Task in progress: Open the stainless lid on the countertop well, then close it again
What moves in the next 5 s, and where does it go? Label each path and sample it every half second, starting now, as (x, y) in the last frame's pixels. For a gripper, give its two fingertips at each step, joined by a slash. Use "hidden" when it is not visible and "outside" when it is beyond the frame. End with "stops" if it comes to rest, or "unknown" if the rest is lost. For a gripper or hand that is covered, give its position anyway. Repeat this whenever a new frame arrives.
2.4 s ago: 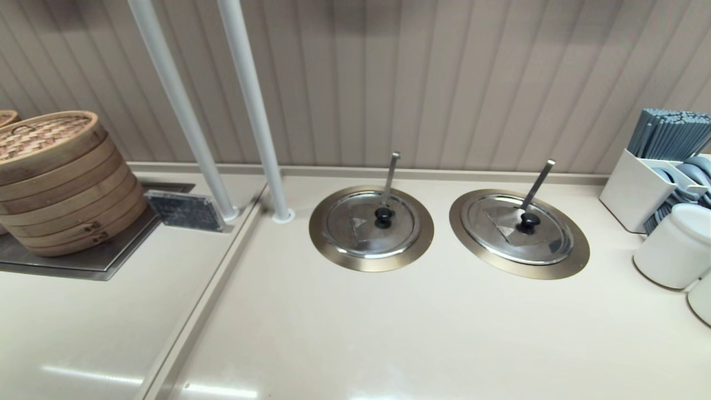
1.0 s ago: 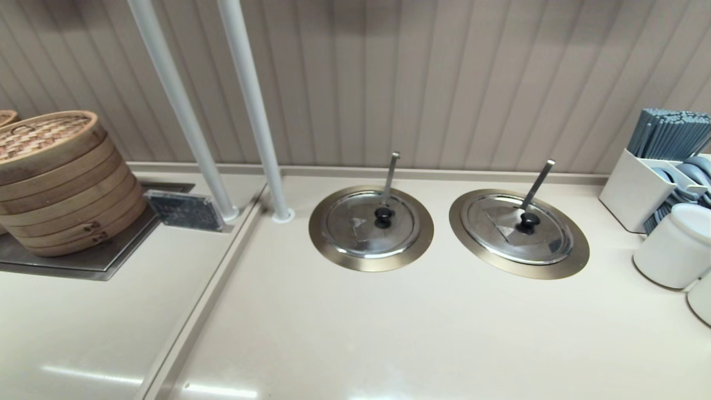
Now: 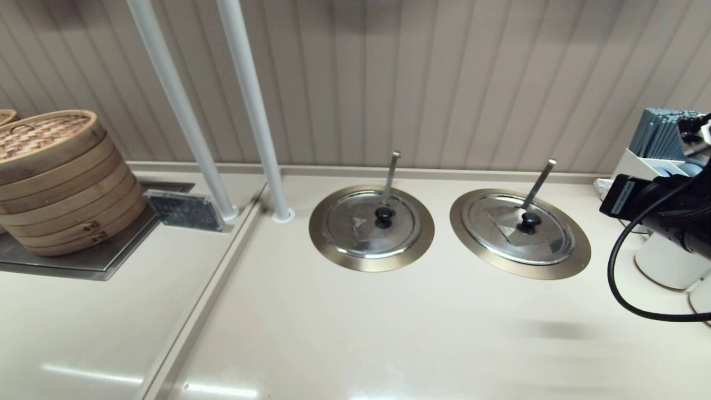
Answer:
robot's right gripper: (598, 188)/(599, 188) (554, 198)/(587, 204) (522, 188)/(561, 192) (522, 200)/(560, 204) (524, 207)/(560, 212) (515, 214)/(550, 219) (513, 216)/(547, 221) (511, 215)/(544, 218) stops

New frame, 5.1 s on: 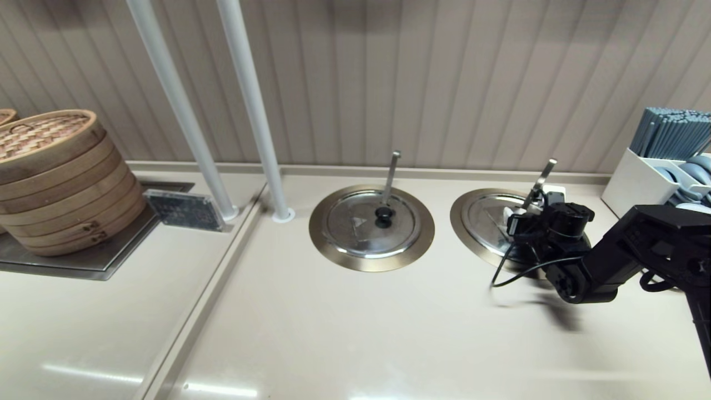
robot's right gripper: (508, 211)/(541, 214) (509, 209)/(543, 212) (505, 211)/(538, 214) (496, 210)/(529, 213) (503, 211)/(537, 214) (514, 214)/(547, 218) (515, 204)/(550, 208) (504, 203)/(539, 202) (515, 178)/(553, 176) (515, 186)/(551, 186) (514, 198)/(548, 198)

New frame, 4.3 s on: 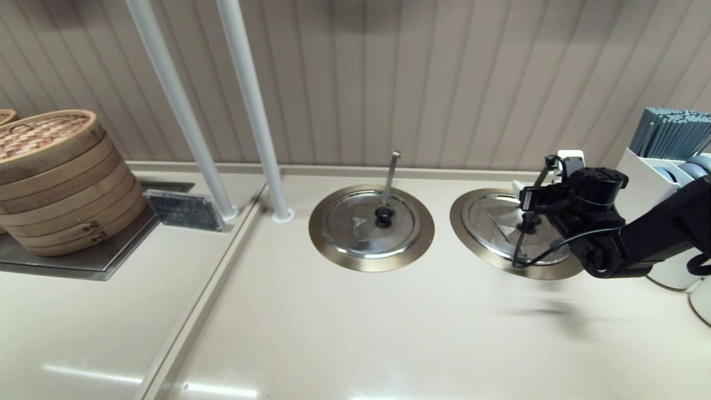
robot's right gripper: (516, 184)/(552, 183) (514, 194)/(549, 194) (511, 201)/(544, 202) (509, 204)/(542, 205) (509, 207)/(541, 209) (509, 210)/(542, 211) (508, 213)/(541, 215) (505, 215)/(537, 216) (504, 215)/(536, 216) (500, 214)/(533, 215) (499, 209)/(532, 209)

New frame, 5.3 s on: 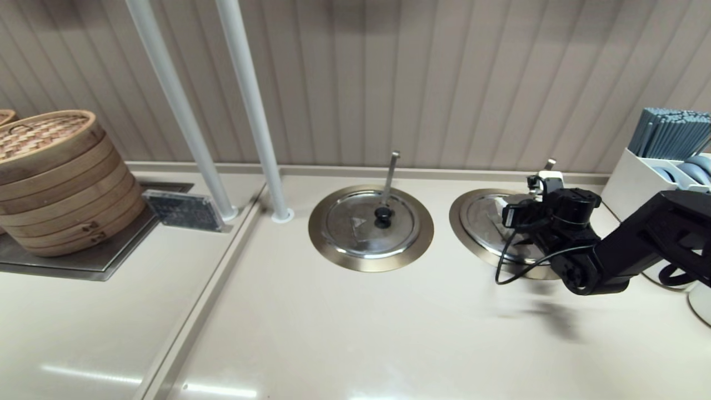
robot's right gripper: (495, 204)/(528, 204) (490, 200)/(524, 200) (481, 199)/(516, 199) (465, 207)/(500, 206) (449, 216)/(485, 212) (438, 214)/(475, 208) (510, 173)/(549, 175) (519, 160)/(557, 163) (512, 169)/(547, 172) (508, 179)/(541, 183) (507, 180)/(540, 184)

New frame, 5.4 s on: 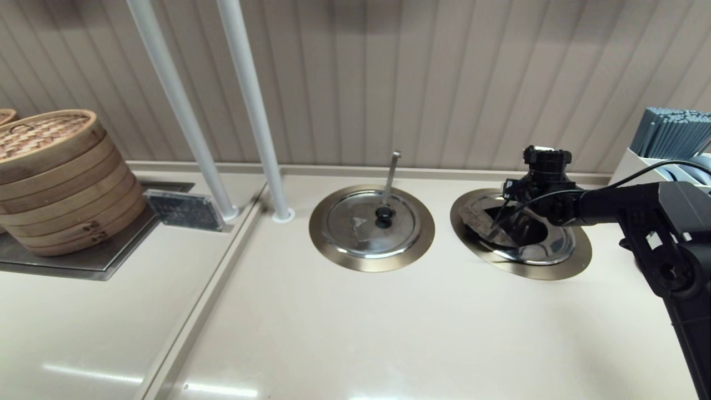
robot's right gripper: (506, 186)/(538, 191) (506, 192)/(537, 196) (517, 192)/(525, 193) (522, 187)/(523, 187) (527, 178)/(528, 178) (525, 179)/(525, 179) (529, 186)/(534, 187) (518, 183)/(546, 187) (513, 186)/(544, 193) (508, 193)/(538, 200) (510, 191)/(528, 195)

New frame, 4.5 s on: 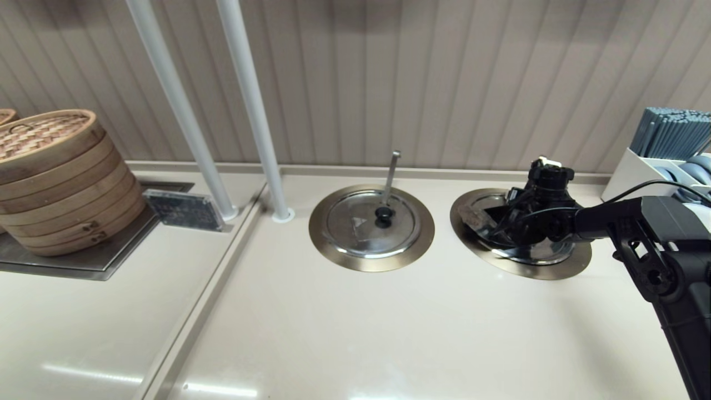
steel ladle: hidden hidden hidden (518, 203) (522, 192) (527, 187) (532, 187) (543, 191) (539, 189) (536, 185) (544, 194)
robot's right gripper: (508, 193)/(538, 200) (510, 191)/(529, 196) (518, 191)/(521, 192) (522, 188)/(526, 189) (529, 175)/(530, 175) (531, 172)/(532, 172) (544, 164)/(545, 164) (568, 144)/(569, 144) (556, 137)/(556, 138) (552, 142)/(553, 142) (565, 157)/(566, 157)

